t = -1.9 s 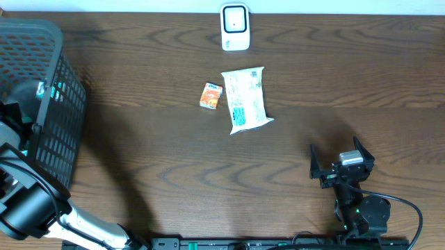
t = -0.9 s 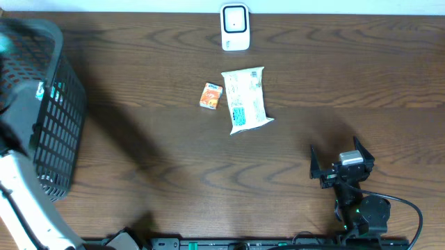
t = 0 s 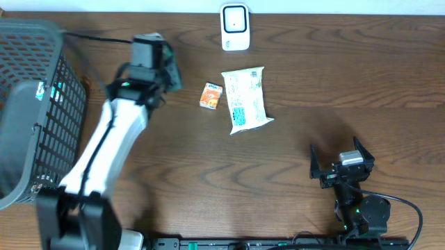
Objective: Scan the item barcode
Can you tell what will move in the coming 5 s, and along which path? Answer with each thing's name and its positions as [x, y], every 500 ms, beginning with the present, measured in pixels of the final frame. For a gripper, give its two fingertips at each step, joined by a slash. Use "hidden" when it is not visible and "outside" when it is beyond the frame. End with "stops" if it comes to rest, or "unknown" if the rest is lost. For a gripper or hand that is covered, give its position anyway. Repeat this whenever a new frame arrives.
teal wrapped packet: [170, 64] [178, 74] [186, 84] [193, 92] stops
small teal tissue pack: [49, 90] hidden hidden hidden [49, 90] [50, 90] [51, 90] [51, 89] [51, 89] [48, 85] [39, 74]
robot's left gripper: [166, 73]/[169, 73] [176, 89]/[189, 88] [164, 64]/[183, 61] outside/[20, 17] outside/[4, 68] [32, 105]/[37, 80] [43, 107]/[47, 84] [49, 97]/[53, 83] [47, 104]/[51, 90] [47, 97]/[48, 95] [50, 93]/[51, 92]

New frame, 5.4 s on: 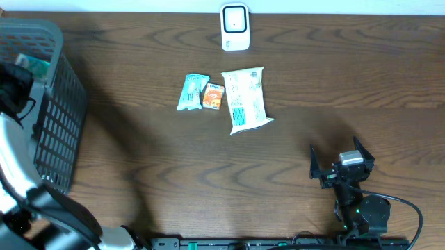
small teal tissue pack: [33, 67] [26, 98] hidden [20, 110] [20, 110] hidden hidden hidden hidden hidden [69, 16]
robot's left gripper: [24, 73]/[25, 72] outside [68, 30]/[69, 29] outside outside/[24, 87] [3, 119]/[36, 106] [6, 114]/[31, 104] [15, 113]/[38, 105] [18, 111]/[20, 111] outside [18, 20]/[19, 19]

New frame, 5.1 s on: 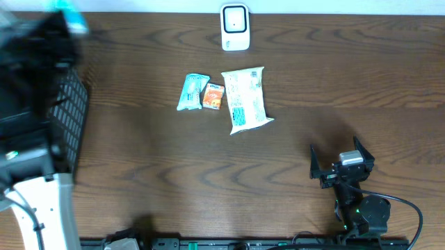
small teal tissue pack: [69, 16] [193, 56] [216, 101] [219, 127] stops
robot's left gripper: [80, 16]/[82, 15] [190, 59]/[192, 59] [217, 98]/[218, 98] [212, 106]/[228, 106] [188, 67]/[209, 64] [11, 64]/[29, 41] outside [14, 176]/[22, 147] [31, 187]/[37, 159] [31, 197]/[38, 164] [39, 201]/[44, 169]

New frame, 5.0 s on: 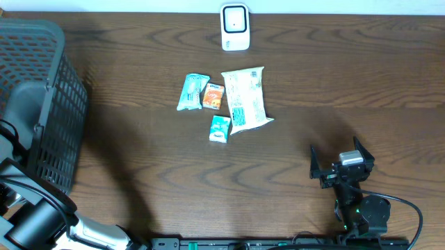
dark square box with white ring: hidden hidden hidden [46, 167] [45, 167] [44, 166] hidden hidden hidden [182, 74] [192, 106]
robot's left gripper: [39, 201]/[44, 169] [40, 200]/[45, 168] [42, 182]/[46, 154] [44, 179]/[53, 148] [47, 181]/[58, 154] [50, 176]/[57, 157] [46, 164]/[52, 145] outside [59, 48]/[70, 32] [168, 83]/[188, 77] [184, 110]/[203, 107]

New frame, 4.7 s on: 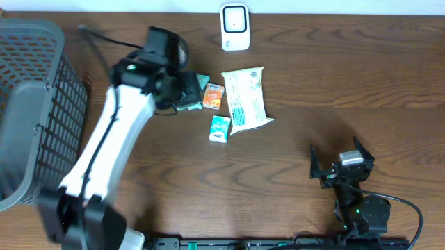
dark square box with white ring: [189, 90] [194, 116] [194, 118] stops
robot's left gripper: [178, 98]/[198, 93] [184, 118]/[204, 114] [177, 119]/[205, 115] [122, 96]/[161, 83] [99, 110]/[139, 94] stops
robot's right gripper: [312, 146]/[351, 138] [312, 146]/[351, 138] [312, 146]/[351, 138] [312, 146]/[351, 138] [307, 147]/[345, 136] [279, 184]/[307, 150] [308, 167]/[357, 137] [295, 91]/[329, 44] [273, 72]/[291, 40] [248, 71]/[272, 58] [250, 85]/[282, 82]

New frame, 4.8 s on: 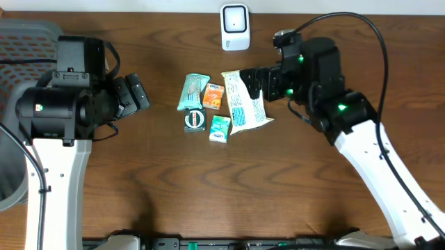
robot's right gripper: [244, 74]/[276, 68] [251, 98]/[282, 96] [250, 96]/[281, 92] [249, 96]/[279, 92] [248, 93]/[278, 89] stops

